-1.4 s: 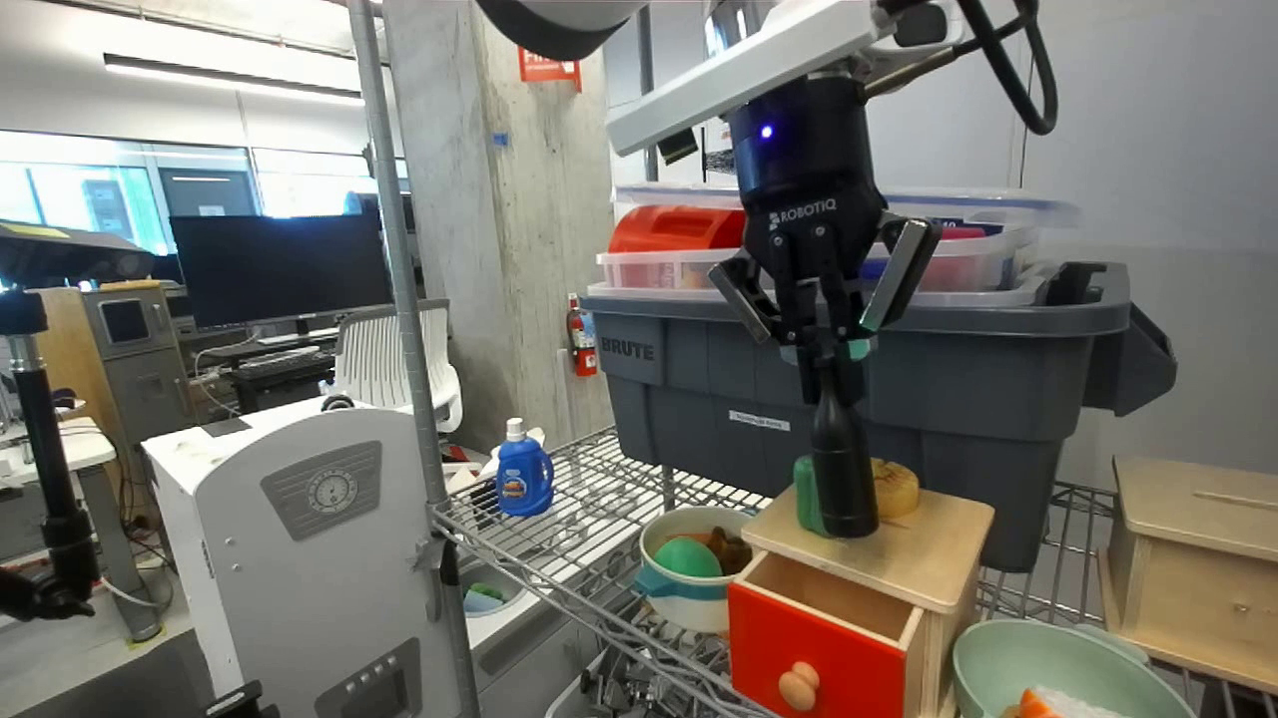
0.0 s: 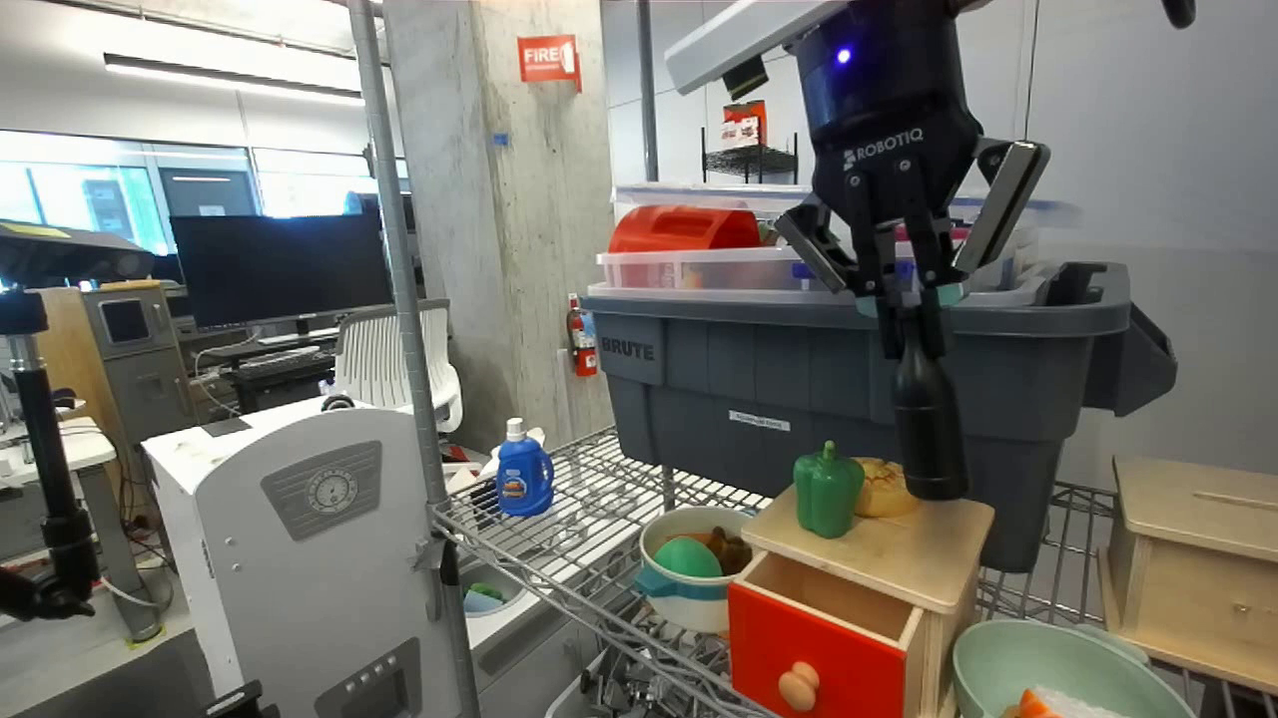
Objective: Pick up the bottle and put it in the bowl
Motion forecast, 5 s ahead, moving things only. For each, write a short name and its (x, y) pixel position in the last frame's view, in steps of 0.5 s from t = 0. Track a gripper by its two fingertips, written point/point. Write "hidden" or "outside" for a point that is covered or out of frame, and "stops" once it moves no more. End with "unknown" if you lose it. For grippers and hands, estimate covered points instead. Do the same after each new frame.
black bottle: (927, 409) (964, 419) (1001, 429) (1034, 440) (1067, 462) (1093, 477) (1081, 478) (1059, 475) (1063, 584) (1070, 695) (1070, 696)
gripper: (943, 352)/(907, 355) (960, 359)/(923, 361) (1027, 367)/(985, 368) (1057, 385)/(1015, 384) (1076, 396)/(1034, 396) (1126, 422)/(1079, 420) (1110, 421)/(1066, 419) (1080, 425)/(1040, 421) (1096, 423)/(1028, 418) (1155, 406)/(985, 396) (1143, 402)/(960, 392)

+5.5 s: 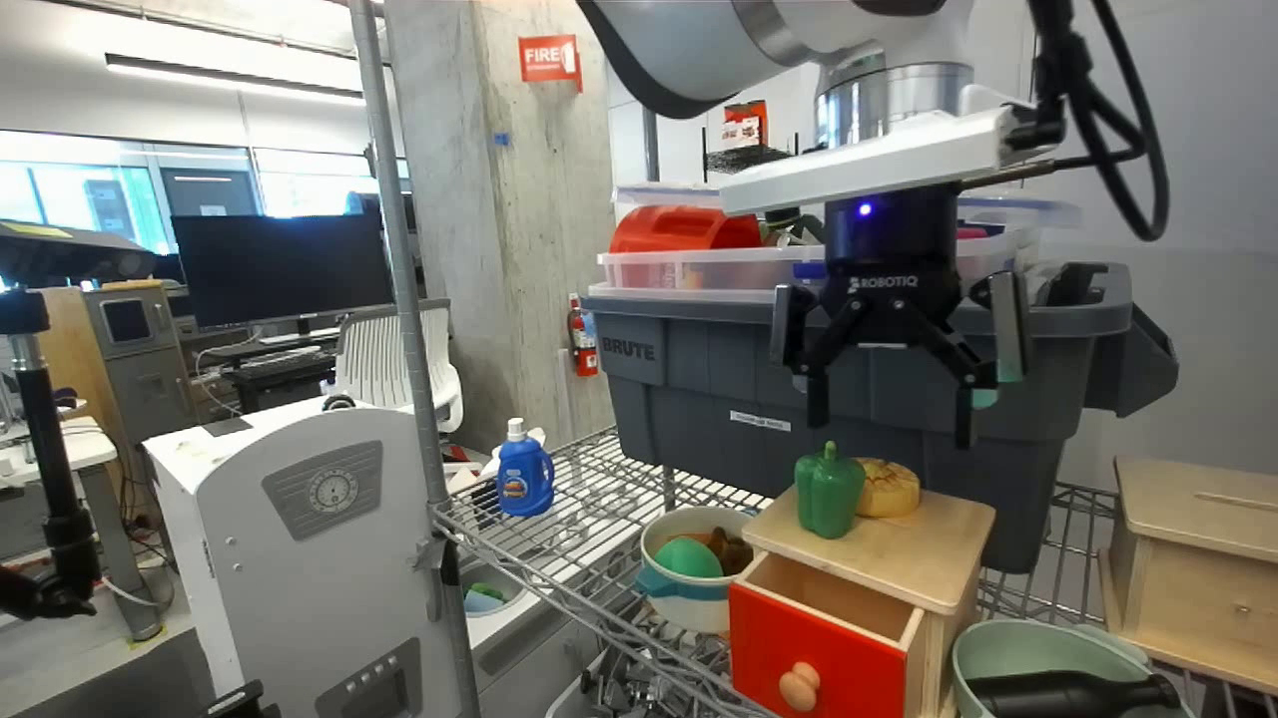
gripper: (961, 445)/(825, 428) (874, 433)/(752, 417) (769, 431)/(663, 419) (646, 425)/(558, 421) (651, 396)/(554, 399) (650, 420)/(540, 420) (587, 464)/(487, 460) stops

